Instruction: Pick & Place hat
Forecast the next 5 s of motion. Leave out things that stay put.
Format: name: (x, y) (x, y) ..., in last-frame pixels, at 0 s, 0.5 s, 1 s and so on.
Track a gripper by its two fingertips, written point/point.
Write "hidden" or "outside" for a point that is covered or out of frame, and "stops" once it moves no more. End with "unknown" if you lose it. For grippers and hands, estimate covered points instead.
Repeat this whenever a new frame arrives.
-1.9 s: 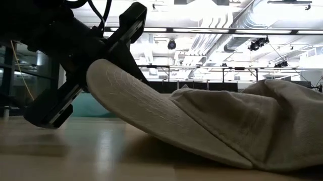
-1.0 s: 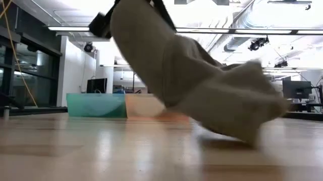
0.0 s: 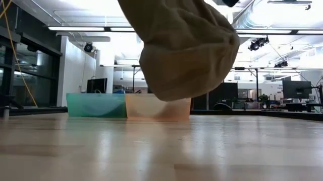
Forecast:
tan baseball cap: (182, 41) (176, 44) (171, 47) (170, 47) (171, 45) (170, 45) (170, 44) (171, 42) (175, 35) (180, 29) (185, 19)
robot's right gripper: outside outside outside/(188, 14) outside/(182, 12) outside/(183, 8) (188, 0)/(187, 2) (187, 1)/(186, 1) (186, 2)/(186, 2) (187, 9)/(187, 9) outside outside

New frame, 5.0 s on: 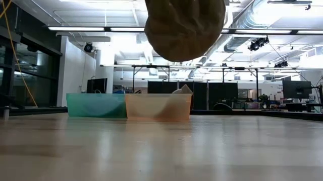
tan baseball cap: (185, 19) (193, 28) (186, 24) (170, 27) (166, 49) (163, 71) (165, 83) (162, 88) (162, 90) stops
robot's left gripper: outside outside outside (89, 5)/outside (80, 12)/(78, 5) (80, 13)/(78, 6) (81, 19)/(79, 12) (81, 35)/(80, 27) (80, 43)/(80, 36) stops
robot's right gripper: outside outside outside (179, 10)/(179, 10) (173, 41)/(173, 41) (172, 66)/(171, 65) (176, 78)/(175, 78) (172, 86)/(172, 85) (172, 92)/(172, 92) (172, 88)/(168, 82) (183, 90)/(175, 81)

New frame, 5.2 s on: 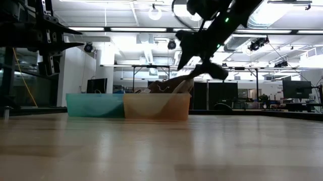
robot's left gripper: (81, 44)/(80, 37) (81, 44)/(80, 37) (83, 46)/(82, 39) (86, 44)/(85, 38) (84, 21)/(82, 15) (81, 11)/(78, 4) (81, 11)/(78, 4) (79, 13)/(76, 6) (80, 15)/(77, 9) (79, 15)/(77, 8) (80, 20)/(77, 13)
robot's right gripper: (184, 81)/(177, 71) (199, 37)/(197, 27) (202, 5)/(203, 11) (204, 25)/(205, 30) (225, 32)/(225, 32) (240, 31)/(240, 31) (243, 36)/(243, 36) (245, 30)/(245, 30) (246, 32)/(246, 32) stops

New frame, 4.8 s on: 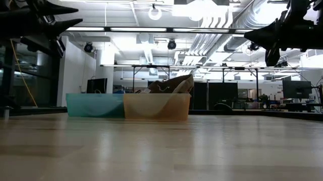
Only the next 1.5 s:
robot's left gripper: (79, 16)/(77, 9) (81, 30)/(78, 23) (80, 43)/(78, 37) (80, 43)/(78, 37)

